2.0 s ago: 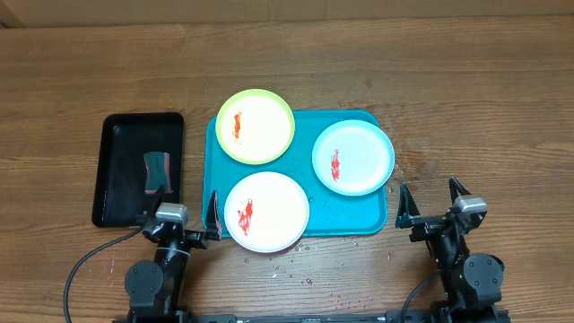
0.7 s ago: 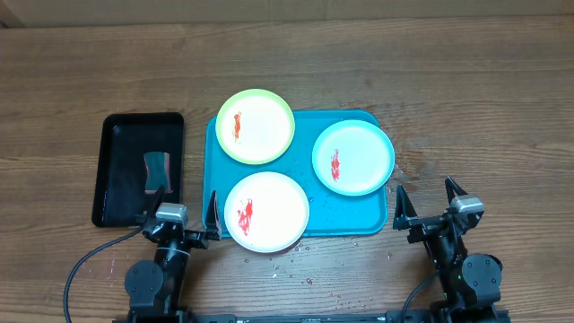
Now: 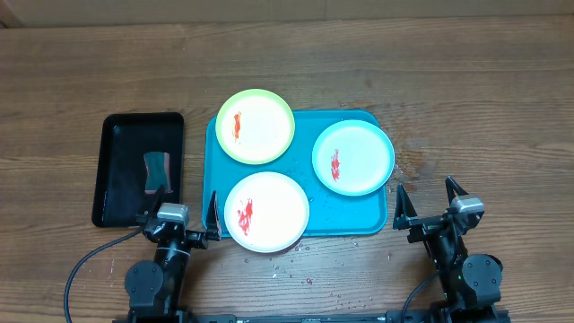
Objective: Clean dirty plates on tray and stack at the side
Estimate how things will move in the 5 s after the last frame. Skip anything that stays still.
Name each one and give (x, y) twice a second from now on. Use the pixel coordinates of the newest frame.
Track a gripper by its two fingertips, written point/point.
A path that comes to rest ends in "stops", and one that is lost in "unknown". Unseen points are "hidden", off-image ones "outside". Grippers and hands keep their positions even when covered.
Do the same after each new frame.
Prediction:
white plate: (266, 212) (266, 212) (266, 212) (266, 212) (266, 212) (266, 212) (266, 212) (266, 212) (266, 212) (264, 207) (261, 199)
robot's left gripper: (165, 186)/(213, 192) (151, 179)/(204, 186) (130, 146)/(190, 152) (148, 131)/(201, 133) (157, 137)/(206, 135) (136, 146)/(181, 137) (134, 148)/(180, 138) (125, 176)/(162, 163) (130, 183)/(167, 169) stops
robot's right gripper: (400, 188)/(446, 180) (403, 187)/(453, 173) (400, 149)/(452, 138) (364, 136)/(404, 129) (346, 144)/(372, 144) (304, 178)/(328, 176) (301, 186)/(323, 185) (294, 164)/(316, 163) (307, 197)/(323, 196) (305, 209)/(311, 210) (305, 199)/(305, 199)

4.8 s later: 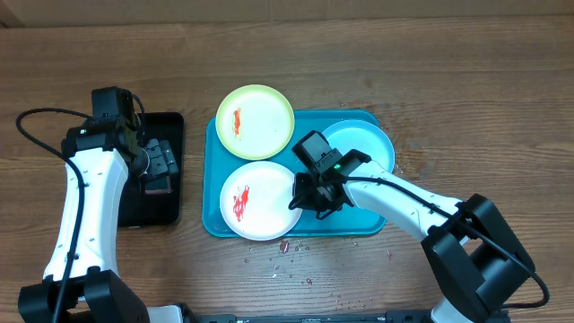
green and pink sponge: (157, 172) hidden hidden (157, 172) (157, 174) (157, 180) (149, 170) (148, 163) (152, 166) (152, 168) (157, 153)
robot's left gripper: (129, 181)/(167, 166) (145, 194)/(178, 182) (138, 173)/(167, 164) (145, 172)/(171, 166) (152, 167)/(166, 165) (160, 175)/(160, 175) (153, 151)/(154, 151) (146, 146)/(146, 146) (154, 162)/(154, 162) (154, 162)/(154, 162) (151, 139)/(152, 139)

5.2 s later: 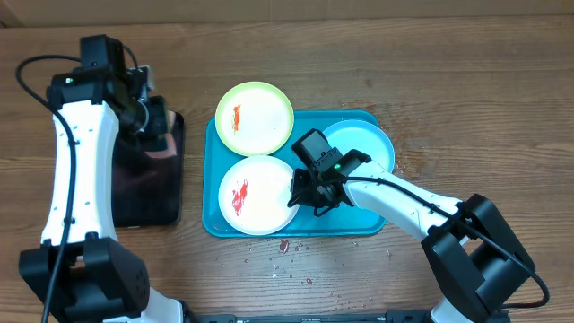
white plate: (259, 195) (259, 194) (258, 193) (259, 193) (260, 192) (252, 196) (251, 198) (250, 200) (250, 203) (248, 207) (247, 211)
green and pink sponge: (160, 144) (232, 179) (239, 197) (240, 200) (247, 198) (248, 198) (264, 192) (266, 196) (265, 203) (251, 200) (266, 207)
robot's left gripper: (164, 131)/(164, 131) (238, 183)/(239, 183) (242, 189)/(242, 189) (241, 192)/(241, 192) (265, 193)/(265, 193) (232, 198)/(232, 198) (276, 195)/(276, 195) (231, 194)/(231, 194) (271, 207)/(271, 207) (250, 194)/(251, 194) (273, 209)/(273, 209)
robot's right gripper: (303, 197)/(303, 197) (303, 196)/(304, 196) (302, 195)/(303, 195) (303, 195)/(303, 195) (306, 196)/(306, 196) (294, 205)/(294, 205) stops

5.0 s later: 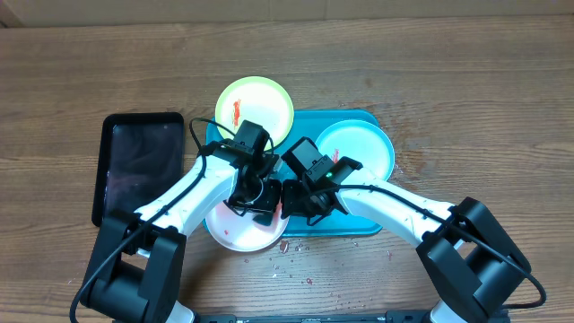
white plate: (247, 211) (247, 209) (248, 208) (248, 206) (248, 213) (249, 213) (249, 210) (253, 208) (261, 208) (280, 185) (282, 172)
green and pink sponge: (266, 207) (264, 205) (261, 204) (258, 202) (255, 221) (242, 208) (221, 173) (206, 152) (198, 152) stops
robot's left gripper: (273, 209)/(273, 209) (238, 206)/(239, 206) (254, 217)/(254, 217) (264, 202)/(264, 202) (235, 216)/(236, 216) (270, 212)/(270, 212) (235, 175)/(235, 175) (195, 140)/(195, 140) stops
robot's right gripper: (292, 208)/(292, 208) (291, 208)/(291, 208) (293, 208)/(293, 208) (294, 206)/(294, 206) (293, 207)/(293, 207) (293, 206)/(293, 206) (293, 207)/(293, 207) (288, 205)/(296, 206) (297, 212)/(297, 212) (324, 178)/(324, 178) (329, 169)/(329, 169)

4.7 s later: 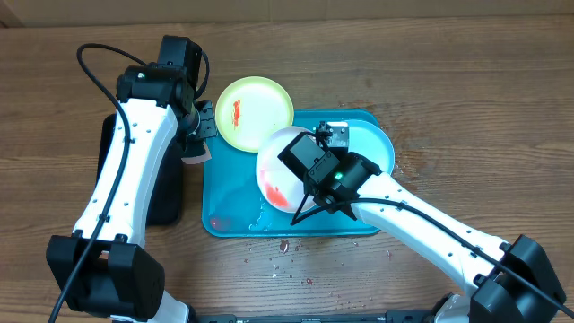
white plate: (291, 170) (276, 173) (261, 177) (250, 195) (250, 203) (248, 203) (254, 197) (258, 191) (258, 191) (259, 189) (259, 186)
green and pink sponge: (196, 150) (196, 150) (196, 150) (196, 150) (196, 150) (196, 152) (199, 164) (222, 182) (236, 192) stops
robot's left gripper: (195, 137)/(195, 137) (195, 137)/(195, 137) (195, 137)/(195, 137) (195, 137)/(195, 137) (195, 137)/(195, 137) (196, 138)/(196, 138) (195, 156)/(195, 156) (236, 180)/(236, 180) (237, 188)/(237, 188) (249, 203)/(250, 203) (226, 195)/(226, 195)
robot's right gripper: (333, 171)/(333, 171) (318, 173)/(319, 173) (319, 162)/(319, 162) (291, 206)/(291, 206) (277, 194)/(295, 192) (282, 197)/(297, 194) (299, 202)/(299, 202) stops

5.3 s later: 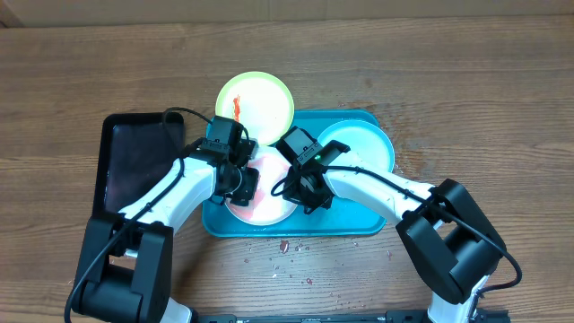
white plate: (259, 185) (258, 187) (259, 190) (267, 191) (272, 163) (276, 147) (285, 151) (351, 131) (398, 136) (432, 158) (452, 171)
green and pink sponge: (243, 191) (235, 196) (246, 174) (203, 148) (194, 153) (196, 155) (196, 154) (195, 150) (194, 150) (193, 152) (189, 151)
robot's left gripper: (248, 189)/(248, 189) (232, 195)/(232, 195) (247, 168)/(247, 168) (193, 133)/(193, 133) (193, 141)/(193, 141) (196, 143)/(196, 143) (194, 144)/(194, 144) (193, 138)/(193, 138) (193, 138)/(193, 138) (193, 138)/(193, 137) (184, 129)/(184, 129)
robot's right gripper: (303, 200)/(303, 200) (302, 199)/(302, 199) (301, 202)/(301, 202) (308, 194)/(308, 194) (326, 166)/(326, 166) (317, 160)/(317, 160) (313, 175)/(313, 175) (356, 155)/(356, 155) (492, 163)/(492, 163) (478, 190)/(491, 204) (429, 123)/(444, 131)

